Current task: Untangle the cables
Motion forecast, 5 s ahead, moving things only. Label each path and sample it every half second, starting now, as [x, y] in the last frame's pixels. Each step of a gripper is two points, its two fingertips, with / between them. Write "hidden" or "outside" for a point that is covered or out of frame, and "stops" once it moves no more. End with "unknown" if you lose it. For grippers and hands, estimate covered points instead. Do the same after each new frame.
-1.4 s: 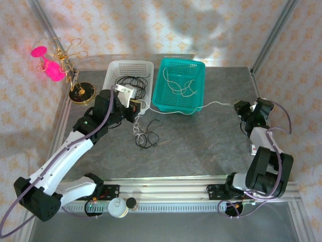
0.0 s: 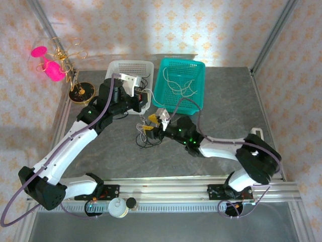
white cable: [155, 102] [154, 101] [154, 101] [153, 100] [154, 99] [154, 98] [154, 98] [154, 97] [155, 95] [155, 92] [155, 91]
white cable: [142, 129] [137, 134] [132, 139] [128, 143] stops
robot's left gripper: [148, 94]/[148, 94] [148, 92]/[148, 92] [145, 79]/[145, 79] [144, 75]/[144, 75] [146, 76]/[146, 76] [146, 77]/[146, 77] [146, 78]/[146, 78] [145, 73]/[145, 73] [146, 67]/[146, 67] [147, 66]/[147, 66] [147, 63]/[147, 63]
robot's right gripper: [143, 127]/[148, 118] [136, 123]/[138, 121] [148, 135]/[150, 133] [151, 130]/[156, 125] [143, 111]/[145, 111] [137, 96]/[139, 98] [138, 99]/[138, 99] [142, 108]/[142, 108] [151, 110]/[151, 110] [155, 112]/[154, 115] [167, 102]/[174, 104]

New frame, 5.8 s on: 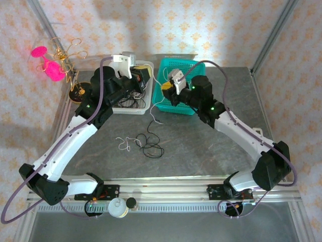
white cable: [156, 91] [165, 76] [175, 62] [177, 70] [175, 76] stops
white cable: [128, 143] [128, 143] [128, 143] [128, 143] [128, 143] [128, 143] [128, 143] [131, 139] [140, 122] [147, 120] [148, 119]
robot's left gripper: [149, 68]/[149, 68] [147, 79]/[147, 79] [145, 92]/[154, 97] [142, 102]/[150, 106] [132, 115]/[141, 116] [120, 129]/[128, 127] [123, 138]/[135, 136] [129, 139]/[129, 139] [134, 119]/[134, 119] [141, 116]/[141, 116] [143, 116]/[143, 116]
robot's right gripper: [162, 88]/[163, 86] [186, 56]/[186, 55] [188, 37]/[189, 37] [189, 59]/[190, 59] [186, 77]/[194, 78] [190, 94]/[198, 94] [188, 112]/[196, 111] [188, 111]/[196, 111] [177, 112]/[183, 110] [160, 116]/[163, 114] [157, 125]/[158, 122]

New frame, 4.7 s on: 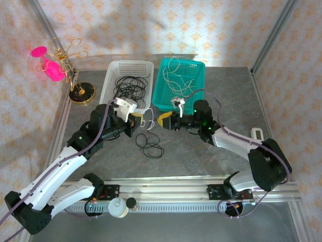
white cable: [148, 119] [149, 119] [149, 118] [150, 116] [152, 107] [162, 100] [183, 65] [174, 79] [173, 82] [175, 80] [175, 77]
robot's left gripper: [142, 116]/[142, 116] [143, 115]/[143, 115] [143, 115]/[143, 115] [144, 115]/[144, 115] [143, 118]/[143, 118] [152, 121]/[152, 121] [155, 121]/[161, 126] [156, 117]/[163, 121] [160, 112]/[166, 116] [161, 108]/[166, 113] [166, 104]/[170, 112]
robot's right gripper: [158, 121]/[160, 118] [156, 126]/[157, 123] [154, 127]/[155, 125] [153, 121]/[153, 120] [173, 96]/[174, 96] [188, 74]/[189, 74] [195, 55]/[195, 55] [196, 50]/[197, 50] [194, 51]/[194, 51] [194, 48]/[194, 49] [194, 46]/[195, 46]

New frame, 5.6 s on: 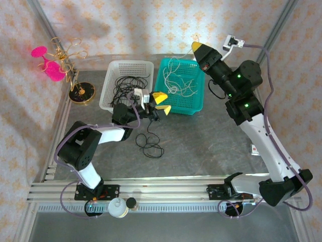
white cable: [175, 74] [175, 74] [172, 71] [178, 69] [182, 70] [185, 75] [182, 79] [181, 77] [187, 63] [179, 67] [173, 64]
robot's left gripper: [167, 96]/[170, 106] [171, 88]/[174, 98] [174, 89]/[174, 89] [171, 99]/[171, 99] [169, 112]/[169, 112] [169, 128]/[169, 128] [160, 130]/[160, 130] [157, 122]/[157, 123] [165, 114]/[167, 115] [168, 106]/[175, 112] [169, 96]/[179, 103]
robot's right gripper: [194, 44]/[194, 44] [193, 44]/[193, 44] [192, 43]/[192, 43] [199, 30]/[199, 30] [205, 20]/[205, 20] [205, 31]/[205, 31] [208, 41]/[208, 41] [206, 30]/[206, 30] [196, 28]/[196, 28] [199, 25]/[199, 25] [183, 32]/[183, 32]

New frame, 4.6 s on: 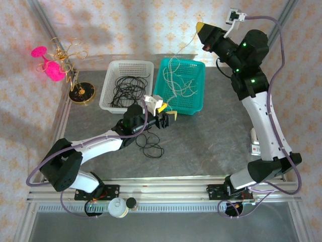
white cable: [176, 69] [172, 63] [170, 60] [171, 60] [171, 61] [173, 62] [177, 64] [179, 66] [182, 72] [181, 74] [174, 72]
robot's left gripper: [167, 105]/[176, 112] [171, 94]/[180, 101] [168, 87]/[176, 92] [169, 90]/[176, 94] [168, 96]/[172, 98] [165, 102]/[165, 102] [162, 115]/[162, 115] [163, 125]/[163, 125] [162, 132]/[162, 132] [159, 130]/[159, 130] [164, 100]/[164, 100]
robot's right gripper: [197, 25]/[198, 25] [184, 32]/[184, 32] [187, 31]/[187, 31] [186, 31]/[186, 31] [187, 30]/[187, 30] [189, 27]/[190, 27] [195, 17]/[195, 17] [200, 15]/[201, 15] [202, 21]/[202, 21] [201, 21]/[201, 21] [199, 19]/[199, 19]

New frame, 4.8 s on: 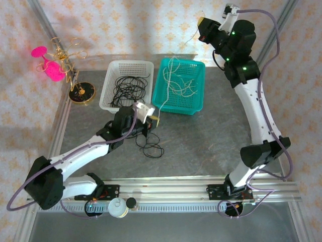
white cable: [173, 69] [176, 77] [179, 84] [180, 88] stops
black cable: [150, 142] [150, 142] [150, 142] [150, 142] [150, 142] [150, 142] [154, 142] [163, 142] [159, 144] [158, 139] [159, 125]
robot's left gripper: [158, 120]/[158, 120] [168, 94]/[168, 94] [169, 96]/[171, 96] [167, 94]/[175, 98] [161, 87]/[170, 90] [141, 131]/[151, 132] [149, 138]/[149, 138] [153, 123]/[153, 123] [152, 114]/[152, 114] [150, 97]/[150, 97] [141, 65]/[141, 65]
robot's right gripper: [201, 20]/[201, 20] [199, 21]/[200, 21] [193, 60]/[193, 60] [191, 70]/[196, 71] [192, 62]/[199, 63] [180, 113]/[186, 114] [183, 115]/[188, 116] [174, 122]/[180, 120] [156, 128]/[158, 120] [149, 124]/[150, 123] [147, 125]/[150, 123]

